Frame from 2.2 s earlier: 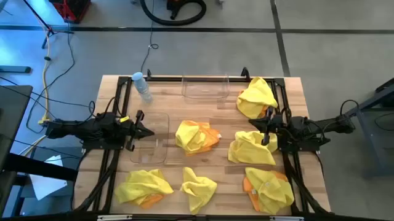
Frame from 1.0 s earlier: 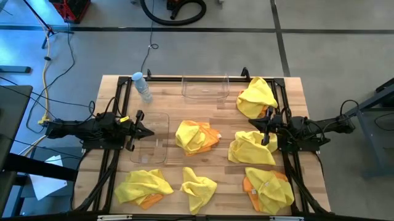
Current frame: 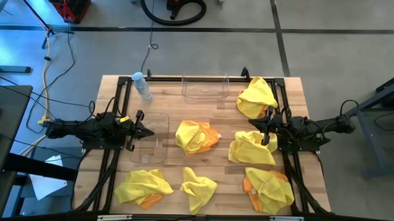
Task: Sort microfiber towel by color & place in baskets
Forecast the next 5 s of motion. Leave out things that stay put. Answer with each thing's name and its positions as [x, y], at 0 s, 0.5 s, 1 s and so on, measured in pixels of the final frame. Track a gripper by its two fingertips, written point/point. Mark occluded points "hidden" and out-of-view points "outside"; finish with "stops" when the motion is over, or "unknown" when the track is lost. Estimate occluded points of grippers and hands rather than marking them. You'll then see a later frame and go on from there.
yellow microfiber towel: [256, 98] [256, 98] [256, 98] [256, 98] [256, 98] [256, 98] [256, 98] [256, 98] [256, 99] [254, 95] [251, 86]
robot's right gripper: [248, 121]/[248, 121] [248, 121]/[248, 121] [248, 121]/[248, 121] [249, 118]/[249, 118] [268, 86]/[268, 86] [282, 66]/[283, 66] [266, 80]/[270, 80] [265, 89]/[273, 87] [260, 96]/[268, 94] [256, 103]/[264, 101] [258, 105]/[259, 105]

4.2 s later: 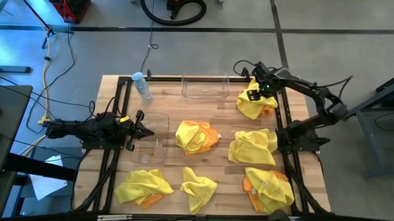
yellow microfiber towel: [255, 99] [253, 91] [250, 82] [247, 73] [210, 68] [208, 76] [204, 85] [204, 88] [205, 90] stops
robot's right gripper: [256, 99]/[264, 97] [258, 107]/[262, 106] [259, 95]/[259, 95] [248, 63]/[248, 63] [212, 54]/[212, 54] [215, 61]/[215, 61] [202, 69]/[202, 69] [210, 85]/[211, 85] [214, 86]/[220, 84] [218, 87]/[225, 83] [213, 111]/[220, 106]

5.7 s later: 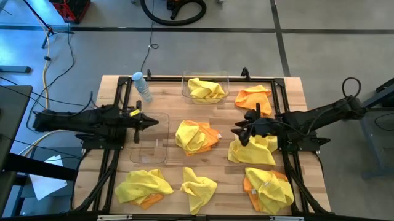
yellow microfiber towel: [191, 137] [191, 137] [191, 137] [191, 137] [191, 137] [190, 137] [190, 137] [190, 137] [190, 137] [191, 139] [195, 126]
robot's left gripper: [159, 123]/[159, 123] [178, 125]/[178, 125] [191, 132]/[192, 133] [190, 132]/[191, 138] [190, 136]/[190, 137] [201, 116]/[201, 116] [203, 96]/[203, 96] [195, 113]/[197, 120] [188, 129]/[191, 136] [189, 139]/[189, 140] [189, 116]/[190, 116]
robot's right gripper: [231, 130]/[235, 125] [238, 134]/[241, 128] [239, 136]/[242, 129] [239, 134]/[242, 128] [238, 132]/[242, 126] [238, 130]/[241, 125] [237, 130]/[241, 125] [237, 130]/[241, 125] [239, 132]/[242, 126] stops

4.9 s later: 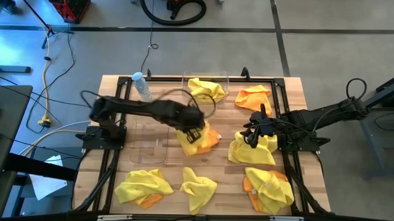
yellow microfiber towel: [192, 135] [204, 94] [208, 71] [208, 86] [207, 87] stops
robot's left gripper: [189, 124]/[189, 124] [202, 86]/[202, 86] [198, 62]/[198, 62] [203, 81]/[203, 81] [199, 84]/[200, 86] [196, 79]/[200, 84] [193, 100]/[197, 105] [179, 137]/[184, 142] [158, 162]/[164, 167] [155, 165]/[161, 170] [163, 154]/[168, 161]
robot's right gripper: [240, 133]/[243, 127] [240, 130]/[244, 124] [240, 122]/[245, 118] [241, 117]/[246, 113] [241, 117]/[247, 113] [241, 118]/[246, 114] [241, 127]/[246, 123] [242, 129]/[246, 125] [242, 129]/[246, 125] [242, 129]/[246, 125] [238, 132]/[242, 126]

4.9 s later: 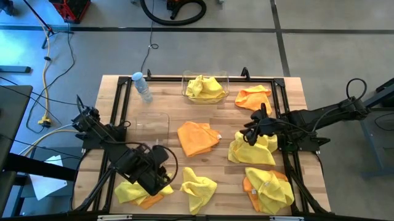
orange microfiber towel: [198, 138] [198, 138] [198, 140] [186, 134] [173, 129] [164, 127] [155, 129] stops
robot's left gripper: [160, 160]/[165, 166] [186, 132]/[189, 138] [197, 135]/[199, 141] [196, 143]/[196, 143] [184, 131]/[184, 131] [154, 134]/[154, 134] [149, 128]/[149, 128] [155, 121]/[155, 122] [150, 119]/[151, 125] stops
robot's right gripper: [240, 132]/[243, 126] [237, 131]/[241, 126] [237, 131]/[241, 126] [238, 132]/[241, 126] [238, 132]/[242, 126] [237, 126]/[241, 122] [230, 126]/[235, 124] [223, 128]/[228, 127] [224, 124]/[229, 123] [225, 119]/[230, 117] [223, 124]/[228, 119]

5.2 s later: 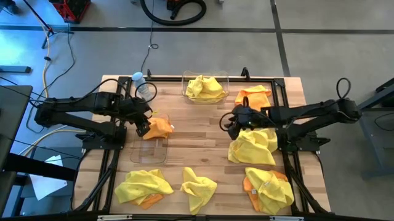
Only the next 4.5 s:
yellow microfiber towel: [252, 148] [252, 148] [251, 149] [251, 149] [229, 115] [207, 82] [202, 81] [203, 85] stops
robot's left gripper: [147, 119]/[150, 123] [147, 118]/[150, 123] [148, 119]/[150, 124] [148, 118]/[149, 124] [155, 120]/[155, 126] [157, 113]/[158, 118] [156, 105]/[159, 110] stops
robot's right gripper: [224, 125]/[229, 120] [243, 130]/[249, 124] [254, 151]/[260, 145] [248, 144]/[249, 143] [233, 108]/[233, 108] [211, 66]/[211, 66] [217, 72]/[217, 72] [202, 87]/[202, 87] [200, 94]/[202, 91] [200, 94]/[202, 90]

